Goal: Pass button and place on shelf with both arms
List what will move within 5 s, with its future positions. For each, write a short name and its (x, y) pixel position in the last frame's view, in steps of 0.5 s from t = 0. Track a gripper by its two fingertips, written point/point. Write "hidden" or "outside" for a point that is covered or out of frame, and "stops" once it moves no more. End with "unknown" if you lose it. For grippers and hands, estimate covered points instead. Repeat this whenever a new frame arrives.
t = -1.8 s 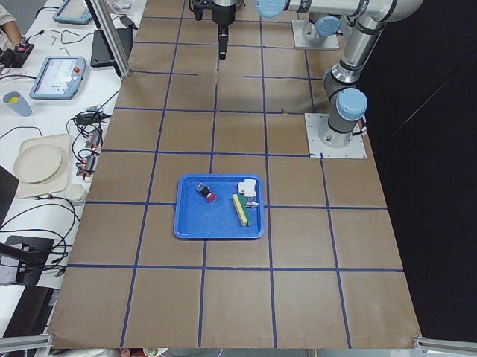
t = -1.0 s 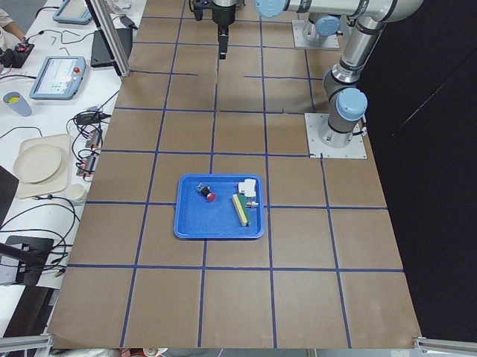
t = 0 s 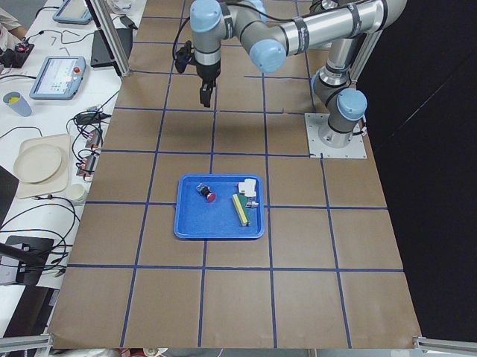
red push button: (206, 193) (206, 193) (206, 193) (206, 193) (206, 193) (206, 193) (207, 183) (211, 141) (215, 99) (224, 60) (228, 41)
robot's left gripper: (208, 108)/(213, 89) (193, 178)/(204, 158) (194, 199)/(208, 182) (201, 202)/(214, 186) (203, 204)/(217, 188) (205, 203)/(215, 190) (206, 198)/(211, 191) (203, 169)/(209, 162) (209, 106)/(216, 102) (219, 63)/(228, 62) (226, 38)/(234, 38)
robot's right gripper: outside outside outside outside outside outside (234, 1)/(249, 2) outside/(248, 3) outside/(247, 2) outside/(246, 2) (217, 2)/(237, 4)

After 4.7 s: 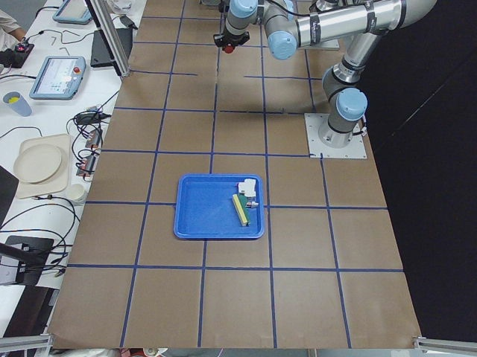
red push button: (227, 47) (228, 38) (229, 29) (229, 24) (229, 23) (228, 23) (228, 22) (228, 22) (228, 21) (229, 21) (232, 21)
robot's left gripper: (223, 53)/(231, 51) (227, 34)/(235, 34) (223, 29)/(231, 30) (225, 27)/(233, 28) (225, 27)/(233, 27) (224, 26)/(233, 26) (224, 25)/(232, 26) (224, 25)/(232, 26) (224, 24)/(232, 25) (220, 24)/(237, 23) (219, 23)/(238, 22)
robot's right gripper: outside/(244, 3) (216, 3)/(236, 4) (218, 6)/(237, 7) (220, 13)/(240, 13) (222, 15)/(241, 15) (224, 17)/(243, 17) (225, 18)/(245, 17) (227, 19)/(244, 18) (227, 19)/(243, 18) (229, 20)/(239, 19) (229, 19)/(238, 19)

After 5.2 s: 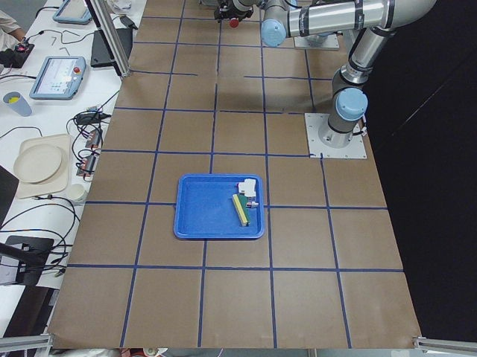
robot's left gripper: (219, 23)/(238, 22) (214, 31)/(232, 26) (212, 62)/(228, 53) (209, 73)/(220, 60) (212, 69)/(219, 55) (215, 69)/(218, 55) stops
robot's right gripper: (229, 19)/(238, 19) (225, 12)/(233, 12) outside outside outside outside outside outside outside outside outside

